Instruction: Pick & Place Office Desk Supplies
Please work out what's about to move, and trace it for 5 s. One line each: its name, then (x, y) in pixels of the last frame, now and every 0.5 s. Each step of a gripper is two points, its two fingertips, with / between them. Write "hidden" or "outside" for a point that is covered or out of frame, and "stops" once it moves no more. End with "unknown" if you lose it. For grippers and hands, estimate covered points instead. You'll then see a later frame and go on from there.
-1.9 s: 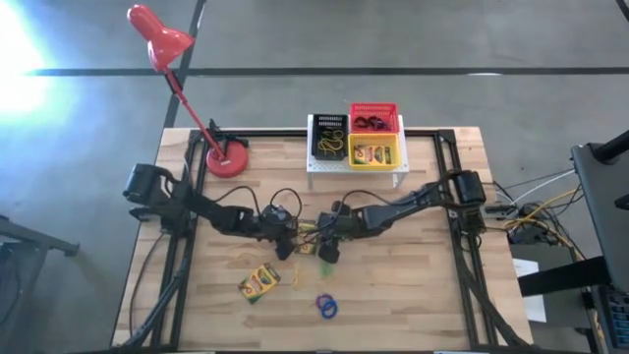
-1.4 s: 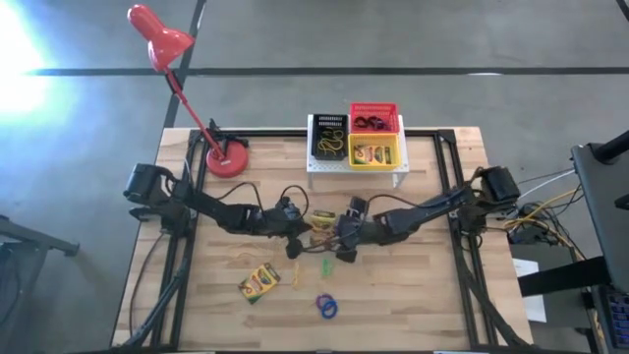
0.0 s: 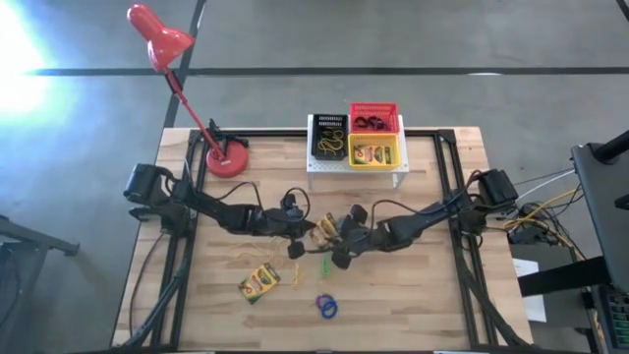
yellow crayon box: (326, 231) (341, 204) (356, 178) (365, 160) (370, 148) (372, 146) (371, 149) stops
robot's left gripper: (316, 226)/(316, 226) (314, 221)/(314, 221) (305, 210)/(305, 210) (306, 211)/(306, 211) (307, 210)/(307, 210) (308, 210)/(308, 210) (308, 210)/(308, 210) (311, 209)/(311, 209) (303, 217)/(304, 217) (297, 225)/(297, 230) (299, 223)/(299, 235)
robot's right gripper: (326, 238)/(331, 226) (327, 228)/(329, 224) (337, 213)/(338, 211) (391, 147)/(392, 146) (375, 146)/(377, 145) (372, 150)/(378, 149) (373, 155)/(379, 152) (382, 157)/(387, 152) (357, 225)/(358, 219) (354, 234)/(356, 227) (353, 235)/(354, 230)

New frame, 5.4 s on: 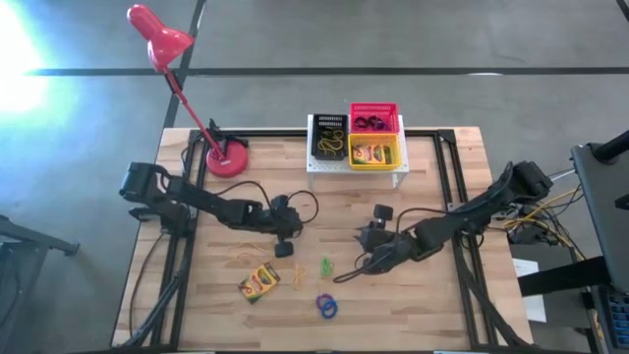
green hair tie: (326, 266) (326, 266) (326, 266) (326, 266) (326, 266) (326, 266) hidden (374, 115) (374, 118) stops
robot's left gripper: (301, 229)/(301, 229) (341, 195)/(341, 195) (332, 134)/(334, 137) (323, 160)/(326, 170) (319, 229)/(319, 240) (312, 222)/(314, 232) (312, 222)/(313, 231) (312, 220)/(313, 230) (311, 216)/(313, 225) stops
robot's right gripper: (355, 235)/(356, 229) (357, 233)/(359, 229) (357, 228)/(359, 224) (346, 237)/(348, 233) (330, 277)/(325, 267) (331, 274)/(328, 269) (352, 258)/(352, 257) (363, 138)/(364, 138) (376, 118)/(377, 117) (374, 130)/(379, 123) (359, 235)/(357, 226)

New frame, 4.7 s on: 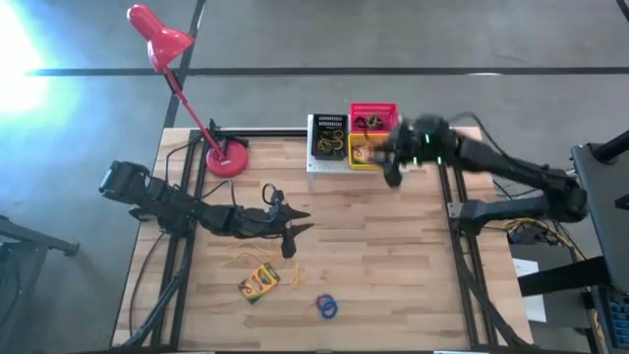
yellow rubber band: (297, 276) (297, 276) (297, 276) (297, 276) (297, 274) (316, 252) (322, 231) (319, 224) (322, 225) (327, 227) hidden
robot's left gripper: (311, 216)/(313, 225) (311, 214)/(313, 223) (307, 215)/(310, 225) (283, 206)/(287, 214) (282, 208)/(286, 216) (290, 210)/(293, 218) (296, 208)/(298, 218) (322, 218)/(323, 233) (334, 226)/(335, 235) (334, 230)/(334, 231) (338, 194)/(338, 194)
robot's right gripper: (367, 158)/(370, 150) (358, 257)/(356, 248) (329, 279)/(325, 272) (308, 279)/(301, 272) (305, 273)/(303, 270) (326, 254)/(326, 254) (326, 225)/(326, 224) (322, 222)/(322, 222) (323, 224)/(323, 224) (338, 225)/(338, 225) (357, 215)/(358, 214)

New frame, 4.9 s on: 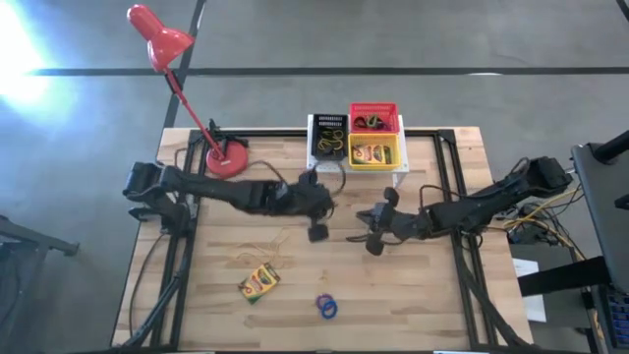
yellow crayon box: (258, 282) (258, 282) (258, 282) (258, 282) (258, 282) (258, 282) (273, 275) (291, 263) (300, 259) (306, 259) (314, 258)
yellow rubber band: (279, 240) (279, 240) (279, 240) (279, 240) (279, 240) (279, 240) (279, 240) hidden hidden (294, 241) (304, 242)
robot's left gripper: (336, 205)/(336, 205) (335, 119)/(335, 120) (324, 122)/(329, 130) (320, 175)/(322, 187) (303, 238)/(304, 250) (239, 285)/(244, 294) (235, 289)/(238, 294) (293, 241)/(293, 241) (279, 259)/(279, 259) (290, 266)/(290, 266) (302, 262)/(302, 262)
robot's right gripper: (356, 215)/(357, 214) (355, 220)/(355, 219) (351, 221)/(352, 219) (346, 244)/(346, 243) (331, 282)/(328, 275) (319, 261)/(317, 252) (325, 253)/(324, 246) (342, 249)/(342, 245) (334, 261)/(334, 256) (330, 267)/(329, 258) (337, 264)/(336, 256)

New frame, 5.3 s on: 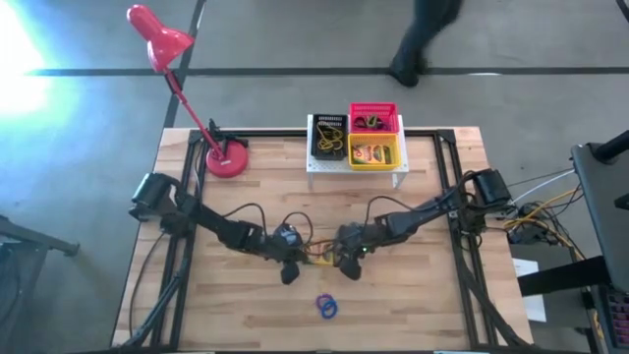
yellow crayon box: (318, 255) (318, 252) (323, 253) (330, 250) (333, 249) (334, 250) (334, 256) (334, 264) stops
yellow rubber band: (311, 243) (314, 242) (316, 242) (322, 242) (326, 242) (327, 242) stops
robot's left gripper: (307, 257)/(307, 258) (304, 256)/(304, 257) (298, 246)/(298, 247) (316, 242)/(316, 245) (315, 262)/(315, 268) (318, 260)/(319, 266) (320, 255)/(320, 256) (325, 241)/(325, 241) (320, 252)/(320, 253) (323, 250)/(323, 250) (323, 248)/(323, 249)
robot's right gripper: (338, 267)/(340, 257) (334, 255)/(337, 249) (334, 241)/(334, 241) (338, 243)/(338, 243) (338, 240)/(339, 236) (337, 244)/(340, 236) (337, 243)/(338, 239) (338, 252)/(338, 252) (340, 250)/(340, 248) (341, 251)/(342, 245) (340, 253)/(340, 253)

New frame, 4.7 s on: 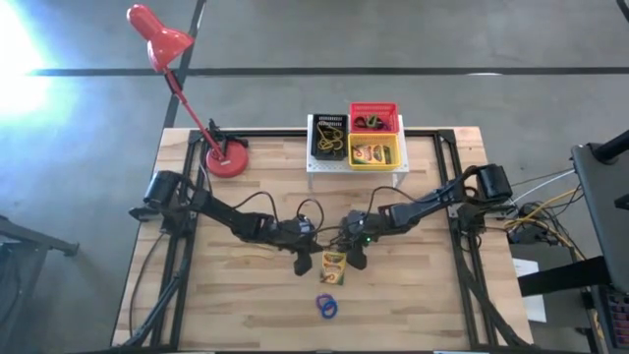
yellow crayon box: (333, 266) (335, 260) (337, 254) (338, 248) (340, 246) (337, 245) (335, 248) (334, 251) (331, 255) (343, 221) (358, 178)
robot's left gripper: (323, 249)/(323, 250) (323, 246)/(323, 246) (330, 241)/(331, 245) (332, 239)/(333, 251) (333, 238)/(334, 250) (334, 241)/(334, 245) (331, 241)/(331, 242) (329, 250)/(329, 252) (327, 244)/(327, 252) (309, 228)/(310, 237) (311, 228)/(313, 237)
robot's right gripper: (339, 251)/(339, 247) (341, 253)/(341, 253) (343, 243)/(343, 243) (348, 246)/(348, 246) (346, 244)/(346, 244) (344, 242)/(344, 242) (343, 245)/(343, 236) (337, 263)/(337, 250) (331, 258)/(331, 255) (356, 215)/(357, 214) (385, 148)/(386, 148)

